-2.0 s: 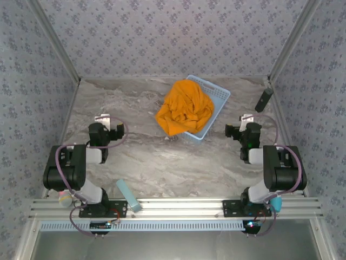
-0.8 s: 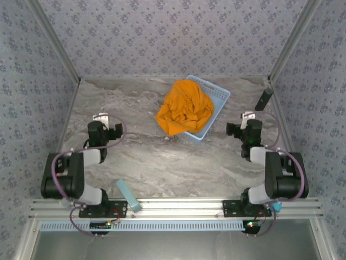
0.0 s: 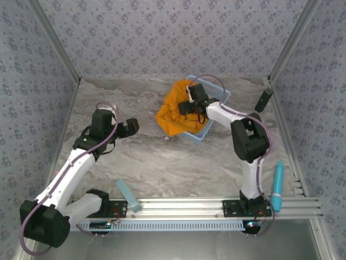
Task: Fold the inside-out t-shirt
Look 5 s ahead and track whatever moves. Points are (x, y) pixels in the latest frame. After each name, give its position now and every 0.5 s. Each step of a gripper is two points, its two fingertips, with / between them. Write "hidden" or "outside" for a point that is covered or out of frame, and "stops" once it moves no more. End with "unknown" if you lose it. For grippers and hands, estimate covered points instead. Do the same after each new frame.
orange t-shirt: (184, 108) (185, 108) (161, 134) (161, 137) (162, 139) (152, 126) (138, 135) (133, 138) (132, 137) (141, 133) (177, 129)
light blue plastic basket: (196, 107) (196, 107) (196, 107) (196, 107) (196, 107) (201, 106) (223, 95) (238, 90) (248, 89) stops
black rectangular box: (264, 100) (264, 100) (264, 100) (264, 100) (264, 100) (264, 100) (265, 101) (268, 103) (272, 108) stops
robot's left gripper: (117, 128)/(135, 123) (122, 130)/(138, 127) (114, 125)/(129, 117) (143, 134)/(160, 132) (154, 138)/(156, 138) (133, 107)/(133, 107) (129, 111)/(129, 111) (133, 114)/(133, 114) (133, 114)/(134, 114) (141, 101)/(141, 101) (167, 102)/(178, 104)
robot's right gripper: (183, 108)/(198, 104) (185, 84)/(185, 84) (141, 118)/(149, 109) (207, 105)/(221, 106) (206, 123)/(215, 125) (211, 124)/(212, 124) (229, 112)/(230, 113) (237, 109)/(238, 110) (239, 105)/(239, 107) (235, 94)/(236, 103) (229, 84)/(239, 93)

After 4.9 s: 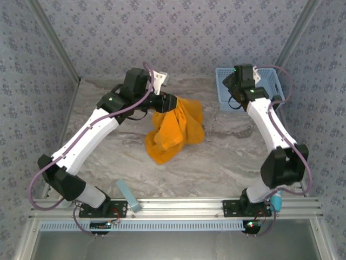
orange t-shirt: (175, 128) (183, 135) (183, 135) (181, 134) (179, 134) (177, 136) (184, 138) (188, 138) (186, 136) (181, 130) (176, 124)
robot's left gripper: (171, 100)/(177, 101) (154, 137)/(165, 137) (162, 154)/(173, 155) (162, 127)/(163, 127) (138, 130)/(139, 130) (132, 143)/(143, 142) (153, 148)/(163, 153) (170, 157)/(178, 164) (162, 131)/(162, 131) (143, 104)/(143, 104) (138, 95)/(139, 95)
robot's right gripper: (229, 81)/(237, 91) (193, 144)/(203, 142) (182, 147)/(185, 147) (184, 134)/(188, 134) (177, 156)/(185, 150) (188, 152)/(188, 152) (201, 131)/(201, 131) (203, 131)/(203, 131) (197, 134)/(206, 132) (177, 159)/(188, 157) (168, 162)/(168, 162)

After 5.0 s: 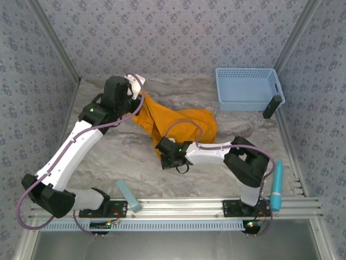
orange t-shirt: (176, 124) (164, 121) (161, 122) (162, 124) (163, 116) (165, 102) (168, 100) (168, 93) (164, 106) (173, 137) (172, 146)
robot's left gripper: (139, 95)/(139, 96) (118, 88)/(118, 88) (124, 106)/(124, 106) (124, 107)/(124, 107) (120, 94)/(121, 94) (103, 48)/(103, 49) (110, 44)/(111, 44) (110, 41)/(111, 41) (93, 61)/(93, 62) (123, 71)/(125, 72) (115, 102)/(129, 101)
robot's right gripper: (167, 162)/(168, 162) (210, 138)/(210, 138) (201, 149)/(207, 147) (189, 159)/(197, 155) (210, 133)/(210, 133) (231, 80)/(231, 80) (236, 56)/(236, 56) (231, 53)/(231, 53) (251, 73)/(252, 72) (210, 74)/(212, 74) (203, 107)/(212, 108)

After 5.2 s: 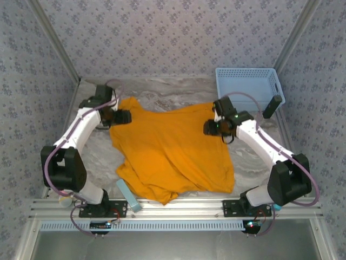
orange t-shirt: (172, 149) (171, 147) (171, 144) (170, 143) (170, 141) (170, 138) (170, 135) (169, 132) (169, 131) (167, 130) (163, 126)
robot's left gripper: (115, 122)/(128, 120) (123, 124)/(130, 123) (130, 99)/(137, 99) (129, 100)/(139, 99) (118, 137)/(125, 135) (125, 124)/(126, 124) (128, 103)/(137, 101) (114, 134)/(125, 130) (117, 141)/(122, 140) (108, 122)/(108, 121) (105, 121)/(113, 117)
robot's right gripper: (206, 130)/(215, 131) (211, 152)/(213, 153) (206, 135)/(210, 135) (168, 143)/(175, 139) (139, 168)/(145, 160) (128, 169)/(129, 167) (126, 139)/(129, 136) (160, 149)/(167, 143) (165, 162)/(170, 155) (174, 159)/(179, 153) (189, 150)/(197, 147)

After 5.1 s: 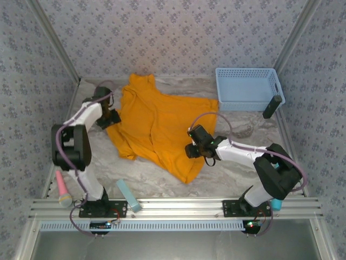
orange t-shirt: (162, 126) (162, 130) (167, 130) (166, 130) (166, 131) (168, 131) (170, 133) stops
robot's left gripper: (109, 126)/(117, 122) (117, 136)/(120, 135) (133, 110)/(137, 109) (121, 115)/(128, 113) (122, 121)/(128, 119) (112, 114)/(119, 112) (138, 113)/(148, 115) (172, 148)/(178, 156) (178, 156)/(182, 165) (185, 156)/(187, 166) (185, 158)/(187, 168)
robot's right gripper: (189, 151)/(196, 148) (177, 167)/(178, 166) (169, 162)/(175, 157) (216, 135)/(224, 136) (215, 143)/(215, 143) (218, 166)/(219, 166) (224, 155)/(227, 157) (220, 164)/(226, 169) (219, 169)/(219, 169) (217, 166)/(219, 169) (215, 169)/(217, 174)

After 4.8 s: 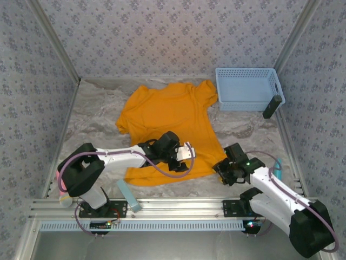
robot's left gripper: (187, 156)/(189, 166) (185, 158)/(187, 168) (190, 158)/(192, 170) (196, 157)/(199, 170) (186, 150)/(186, 150) (186, 142)/(186, 142) (183, 141)/(184, 141) (175, 132)/(176, 133) (169, 142)/(176, 148) (171, 137)/(179, 147) (167, 149)/(173, 160)
robot's right gripper: (214, 171)/(219, 177) (216, 169)/(216, 170) (217, 161)/(217, 161) (219, 151)/(219, 151) (221, 150)/(221, 150) (215, 145)/(219, 150) (181, 163)/(188, 156) (174, 161)/(182, 152) (176, 148)/(185, 142) (180, 148)/(187, 145) (183, 139)/(189, 137)

